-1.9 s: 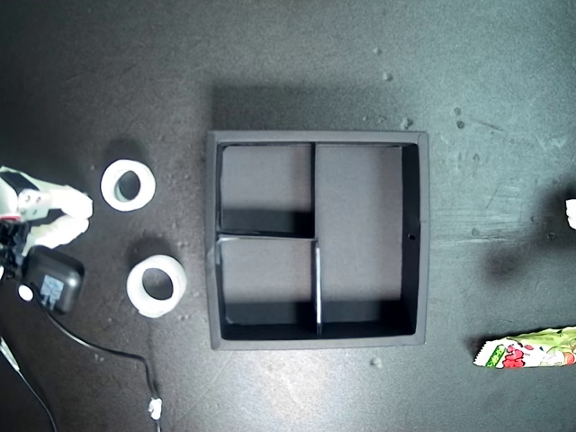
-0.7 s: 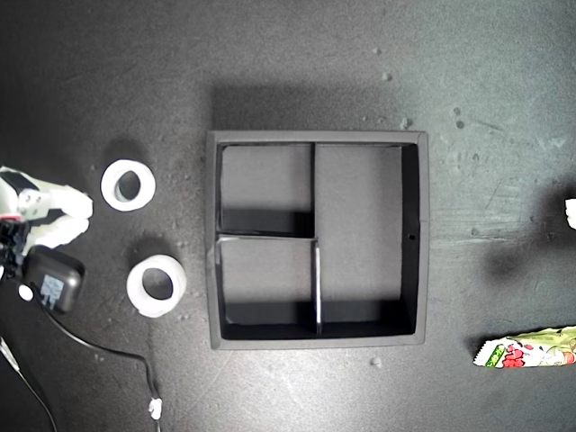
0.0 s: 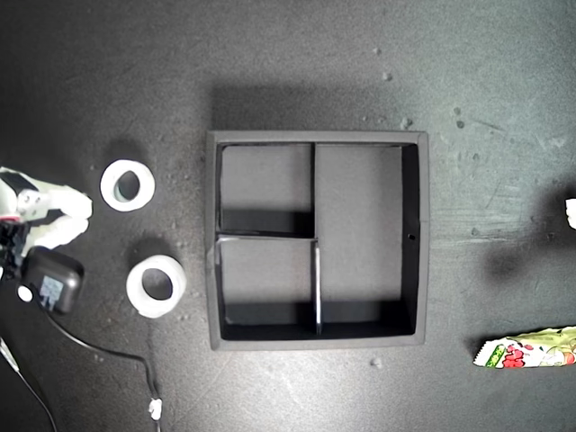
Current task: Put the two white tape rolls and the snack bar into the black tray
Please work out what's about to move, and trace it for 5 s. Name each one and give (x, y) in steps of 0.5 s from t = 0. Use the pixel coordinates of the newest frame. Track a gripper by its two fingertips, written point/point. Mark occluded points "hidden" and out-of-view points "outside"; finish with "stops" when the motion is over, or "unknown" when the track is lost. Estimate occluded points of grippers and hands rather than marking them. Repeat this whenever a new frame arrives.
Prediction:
small white tape roll: (128, 185) (128, 185) (128, 185) (128, 185) (132, 184) (136, 182) (140, 181) (132, 180) (125, 179) (114, 175) (124, 171)
robot's left gripper: (71, 216)/(71, 216) (71, 216)/(71, 216) (71, 212)/(72, 212) (75, 208)/(75, 208) (87, 223)/(87, 220) (109, 220)/(110, 207) (141, 217)/(144, 199) (133, 212)/(137, 194) (125, 206)/(128, 193) (117, 196)/(117, 193) (127, 192)/(127, 189)
robot's right gripper: (569, 220)/(568, 219) (569, 220)/(568, 219) (569, 213)/(568, 211) (547, 207)/(547, 206) (526, 247)/(526, 246) (543, 223)/(543, 223) (536, 216)/(536, 215) (535, 221)/(535, 221) (535, 227)/(535, 227) (560, 214)/(560, 213) outside

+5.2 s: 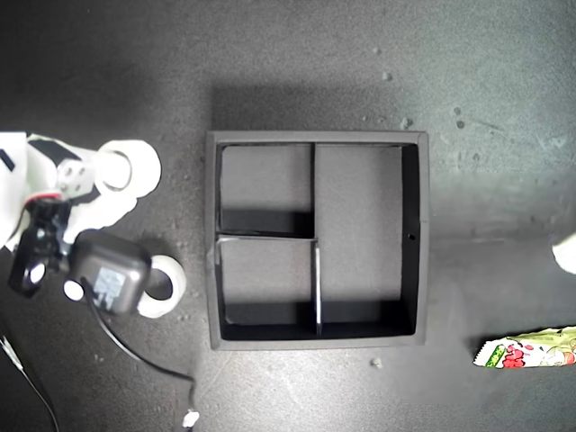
small white tape roll: (128, 169) (142, 167) (147, 167) (151, 167) (149, 174) (192, 221) (236, 264) (262, 288) (262, 299) (258, 305) (258, 305)
colorful wrapped snack bar: (556, 347) (556, 347) (556, 347) (557, 343) (563, 311) (536, 245) (448, 218) (405, 212) (392, 209) (380, 204) (380, 204)
robot's left gripper: (131, 191)/(132, 189) (143, 190)/(143, 187) (146, 189)/(146, 186) (148, 188)/(149, 186) (146, 195)/(147, 192) (179, 229)/(181, 226) (236, 282)/(237, 279) (255, 302)/(256, 299) (248, 329)/(259, 315) (192, 310)/(201, 293) (132, 282)/(135, 264)
robot's right gripper: (564, 267)/(564, 267) outside (559, 389)/(562, 339) (552, 354)/(554, 321) (568, 317)/(567, 311) (531, 275)/(527, 272) (435, 247)/(430, 245) (392, 243)/(387, 242) (397, 242)/(387, 239) (440, 215)/(397, 200) (566, 192)/(558, 159)

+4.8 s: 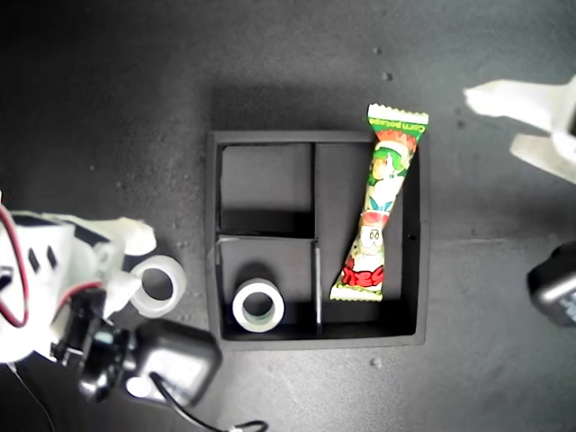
large white tape roll: (157, 286) (164, 287) (172, 288) (171, 280) (158, 257) (176, 236) (214, 215) (252, 194) (259, 190) stops
robot's left gripper: (136, 272)/(140, 254) (155, 306)/(158, 290) (171, 316)/(175, 296) (162, 321)/(167, 299) (156, 298)/(156, 294) (218, 223)/(219, 219) (234, 209)/(236, 204) (213, 224)/(223, 199) (64, 162)/(64, 161) (72, 166)/(72, 165) (79, 179)/(79, 179)
robot's right gripper: (514, 151)/(493, 118) (572, 237)/(565, 209) (572, 250)/(564, 223) (572, 260)/(564, 233) (571, 267)/(563, 241) outside outside outside (566, 228)/(566, 227) (548, 204)/(548, 204) (562, 207)/(562, 203)

